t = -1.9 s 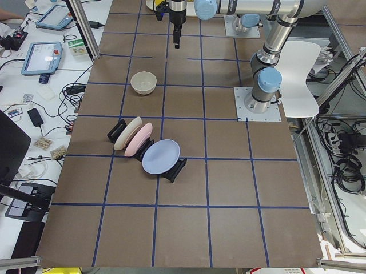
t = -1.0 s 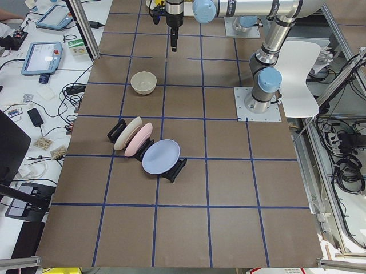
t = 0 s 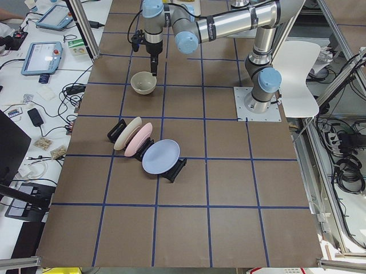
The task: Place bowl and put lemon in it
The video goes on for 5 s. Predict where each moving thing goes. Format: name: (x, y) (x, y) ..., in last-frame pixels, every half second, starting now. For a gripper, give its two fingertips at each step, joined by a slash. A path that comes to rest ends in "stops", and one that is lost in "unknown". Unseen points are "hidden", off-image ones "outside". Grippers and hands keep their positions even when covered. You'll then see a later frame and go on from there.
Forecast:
cream bowl: (144, 83) (144, 83) (144, 83) (144, 83) (142, 75) (141, 66) (149, 57) (158, 52) (160, 53) stops
robot's left gripper: (154, 76)/(155, 64) (143, 90)/(144, 78) (141, 98)/(142, 86) (142, 100)/(143, 91) (141, 95)/(141, 95) (140, 79)/(140, 79) (150, 63)/(150, 63) (158, 61)/(158, 61) (160, 63)/(160, 63) (160, 64)/(160, 58) (157, 58)/(158, 47)
robot's right gripper: outside outside (159, 3)/outside (159, 5)/outside (160, 5)/(159, 2) outside outside outside outside outside (163, 7)/(164, 2)

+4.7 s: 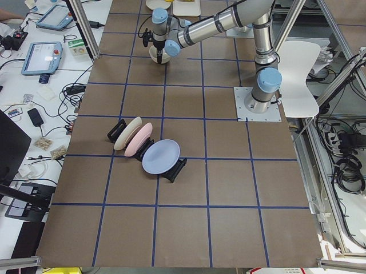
yellow lemon: hidden hidden (161, 42) (162, 53) stops
robot's left gripper: (160, 63)/(160, 54) (156, 54)/(157, 43) (163, 42)/(164, 31) (171, 38)/(172, 27) (173, 38)/(174, 27) (174, 38)/(175, 26) (176, 38)/(176, 26) (178, 39)/(178, 27) (177, 43)/(176, 31) (176, 45)/(176, 33) (175, 46)/(175, 35)
robot's right gripper: outside (162, 16)/(162, 11) (159, 46)/(159, 41) (161, 58)/(160, 53) (162, 61)/(161, 54) (160, 46)/(159, 38) (169, 13)/(169, 4) outside outside stops

